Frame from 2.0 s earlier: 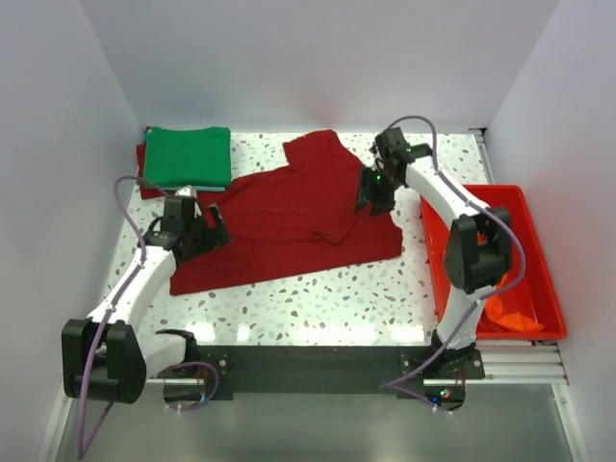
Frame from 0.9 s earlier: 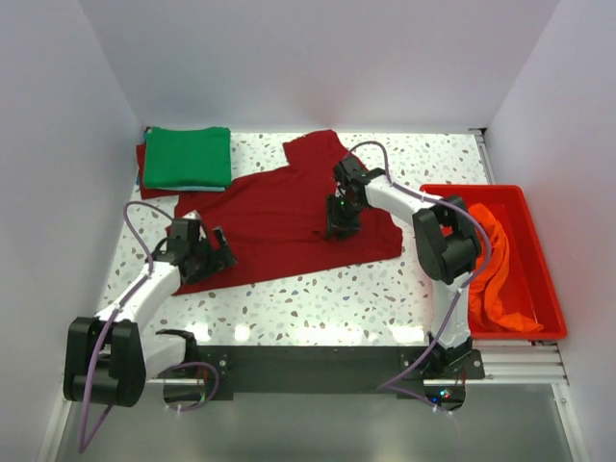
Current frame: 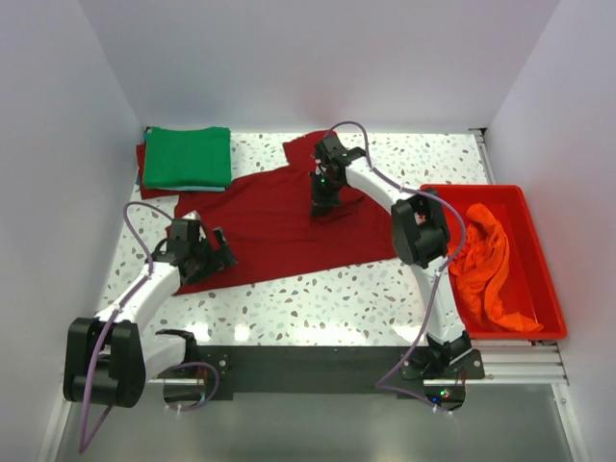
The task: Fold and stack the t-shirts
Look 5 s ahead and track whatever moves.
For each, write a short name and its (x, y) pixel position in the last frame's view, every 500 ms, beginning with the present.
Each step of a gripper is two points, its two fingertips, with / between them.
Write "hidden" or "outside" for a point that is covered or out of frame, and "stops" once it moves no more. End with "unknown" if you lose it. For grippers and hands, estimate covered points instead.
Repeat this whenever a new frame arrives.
dark red t-shirt: (291, 221) (291, 221) (291, 221) (291, 221) (291, 221) (295, 227) (304, 241) (307, 247) (307, 247) (307, 254) (307, 260)
robot's left gripper: (208, 275)/(235, 261) (209, 277)/(236, 262) (209, 277)/(236, 262) (208, 273)/(235, 258) (216, 264)/(243, 251) (221, 265)/(247, 251) (224, 280)/(248, 264) (218, 271)/(243, 253) (229, 275)/(252, 258) (221, 283)/(245, 265) (212, 293)/(236, 272)
robot's right gripper: (312, 215)/(313, 215) (299, 210)/(310, 211) (285, 202)/(297, 205) (304, 198)/(319, 200) (358, 226)/(373, 230) (362, 240)/(376, 243) (380, 279)/(396, 282) (381, 260)/(398, 263) (372, 266)/(388, 269) (371, 278)/(387, 282) (370, 297)/(386, 300)

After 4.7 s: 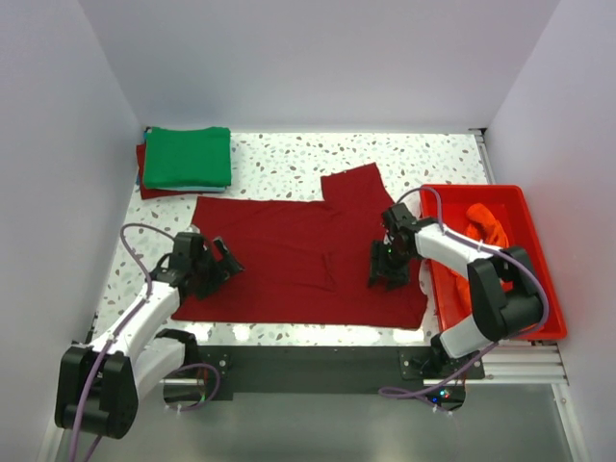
robot's left gripper: (218, 287)/(242, 268) (211, 295)/(234, 273) (207, 250)/(234, 232) (195, 240)/(223, 221) (188, 247)/(217, 228) (189, 248)/(217, 229) (188, 249)/(218, 234) (196, 213)/(213, 208) (206, 206)/(218, 203) (205, 199)/(215, 197) (209, 198)/(211, 198)
robot's right gripper: (369, 286)/(385, 289) (372, 300)/(388, 303) (363, 231)/(381, 233) (369, 187)/(381, 189) (377, 176)/(389, 178) (378, 172)/(390, 175) (381, 173)/(382, 173) (383, 177)/(383, 177) stops

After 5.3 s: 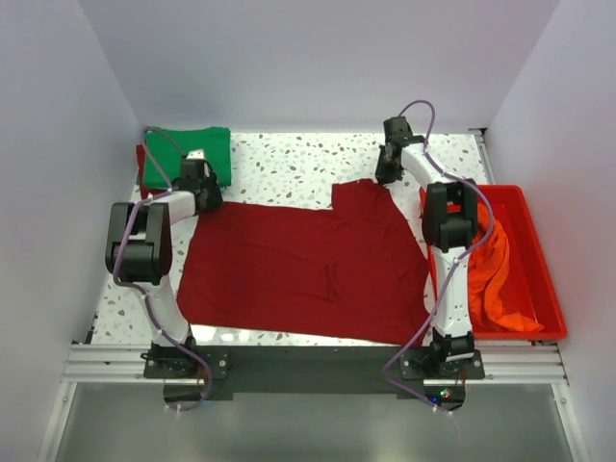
dark red t-shirt: (308, 267) (308, 267) (308, 267) (308, 266) (307, 260) (307, 244) (306, 248) (302, 260) (300, 267) stops
robot's left gripper: (200, 204)/(218, 200) (206, 198)/(214, 196) (209, 199)/(210, 199) (210, 199)/(210, 199) (208, 188)/(208, 188) (209, 177)/(209, 177) (204, 195)/(204, 195) (187, 211)/(187, 211) (180, 218)/(180, 218) (179, 241)/(179, 240) (158, 241)/(184, 234)
robot's right gripper: (381, 181)/(381, 181) (380, 182)/(380, 182) (380, 182)/(380, 182) (379, 181)/(380, 181) (385, 165)/(385, 165) (387, 143)/(387, 143) (392, 170)/(392, 170) (402, 204)/(402, 204) (408, 228)/(409, 228) (408, 256)/(408, 256) (392, 271)/(406, 274)

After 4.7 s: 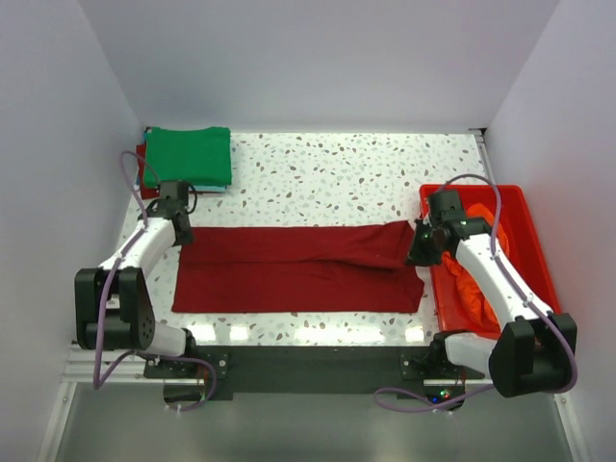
robot's left gripper: (171, 244)/(181, 242) (165, 238)/(191, 231) (178, 243)/(204, 234) (181, 246)/(206, 236) (181, 246)/(206, 236) (181, 245)/(206, 236) (183, 245)/(208, 236) (185, 247)/(210, 239) (186, 248)/(211, 239) (214, 242)/(238, 233) (213, 247)/(235, 236)
robot's right gripper: (406, 262)/(406, 262) (391, 265)/(405, 267) (359, 243)/(369, 245) (350, 245)/(359, 246) (351, 250)/(353, 251) (351, 259)/(351, 259) (346, 281)/(346, 281) (339, 294)/(339, 294) (331, 289)/(347, 289) (372, 243)/(387, 247) (390, 232)/(402, 235)

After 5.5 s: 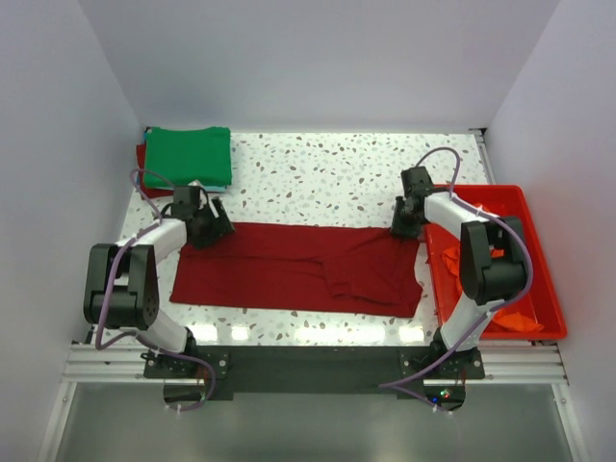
robot's left gripper: (213, 242)/(234, 230) (210, 241)/(230, 229) (207, 242)/(229, 229) (230, 214)/(256, 207) (310, 268)/(330, 272) (319, 292)/(335, 296) (323, 292)/(334, 294) (327, 290)/(327, 290) stops
robot's right gripper: (394, 235)/(400, 237) (401, 241)/(402, 241) (397, 240)/(411, 244) (394, 232)/(410, 237) (388, 290)/(402, 294) (390, 297)/(403, 301) (388, 300)/(400, 304) (386, 301)/(398, 304) (383, 299)/(393, 302) (387, 303)/(388, 303) (389, 303)/(389, 303)

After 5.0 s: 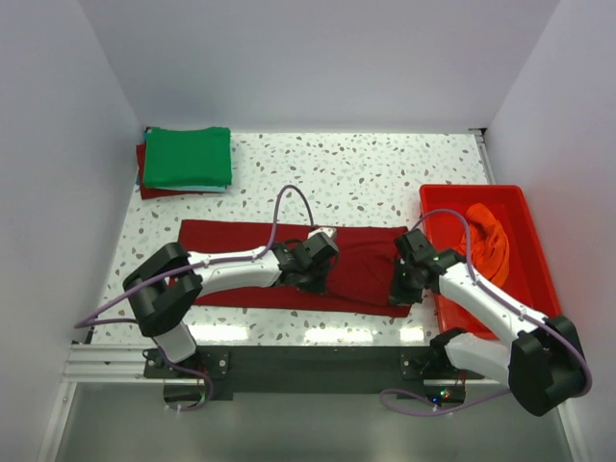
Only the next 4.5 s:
dark red t-shirt: (293, 267) (293, 267) (293, 267) (293, 267) (293, 267) (294, 265) (297, 256) (298, 248) (299, 248) (304, 246)
robot's left gripper: (323, 288)/(323, 288) (316, 289)/(316, 289) (314, 290)/(314, 290) (294, 282)/(316, 285) (256, 241)/(274, 237) (246, 253)/(262, 250) (245, 260)/(265, 254) (236, 249)/(260, 241) (233, 262)/(257, 254) (240, 269)/(262, 261)
robot's right gripper: (389, 303)/(389, 303) (383, 308)/(383, 308) (379, 312)/(379, 312) (369, 290)/(382, 293) (361, 270)/(372, 272) (368, 252)/(378, 254) (366, 217)/(376, 219) (357, 203)/(367, 205) (359, 223)/(370, 226) (359, 214)/(369, 216)

